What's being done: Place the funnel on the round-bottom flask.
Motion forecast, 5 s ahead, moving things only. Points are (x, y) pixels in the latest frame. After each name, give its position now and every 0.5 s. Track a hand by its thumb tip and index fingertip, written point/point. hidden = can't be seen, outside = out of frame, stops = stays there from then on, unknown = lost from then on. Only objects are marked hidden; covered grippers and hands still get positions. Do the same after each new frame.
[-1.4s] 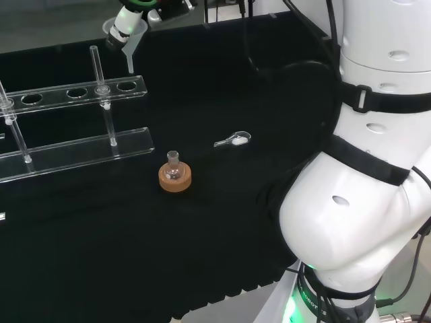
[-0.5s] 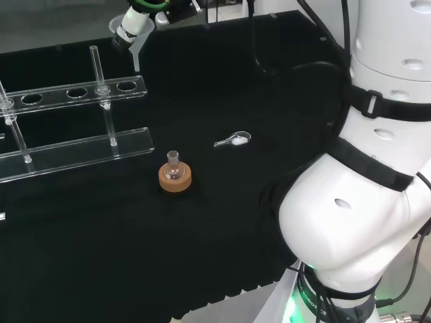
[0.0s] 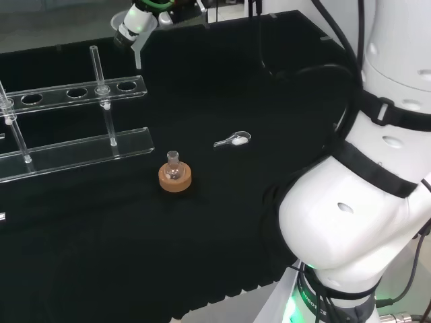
translucent plastic funnel: (134, 36) (145, 43) (157, 50) (170, 62) (167, 77) (166, 90) (167, 101) (167, 112) (168, 121) stops
white robot hand: (121, 42)/(144, 18) (130, 49)/(155, 25) (139, 56)/(166, 32) (150, 68)/(179, 45) (149, 82)/(177, 61) (146, 95)/(175, 75) (146, 107)/(175, 87) (146, 119)/(176, 98) (146, 129)/(177, 107) stops

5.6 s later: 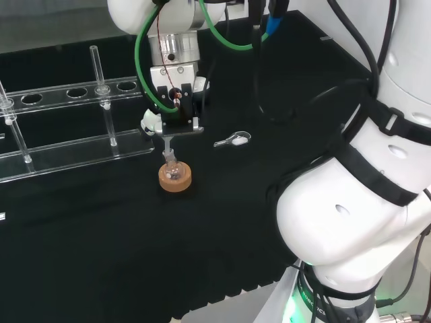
translucent plastic funnel: (166, 129) (166, 131) (167, 136) (168, 140) (169, 141) (171, 141) (172, 142) stops
white robot hand: (147, 135)/(176, 114) (148, 137)/(176, 116) (148, 143)/(177, 121) (149, 147)/(178, 125) (150, 148)/(179, 126) (152, 148)/(181, 126) (152, 150)/(182, 128) (150, 151)/(182, 129) (150, 152)/(183, 131) (150, 151)/(184, 130) (147, 147)/(184, 130)

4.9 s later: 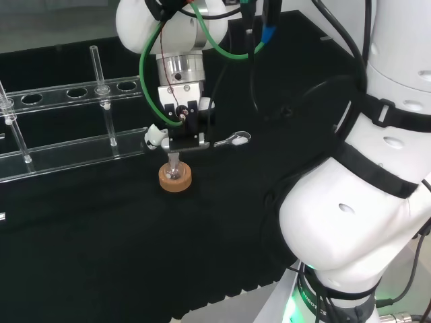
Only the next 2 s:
white robot hand: (148, 148)/(185, 130) (142, 145)/(184, 129) (135, 141)/(183, 128) (128, 124)/(182, 114) (124, 114)/(182, 105)

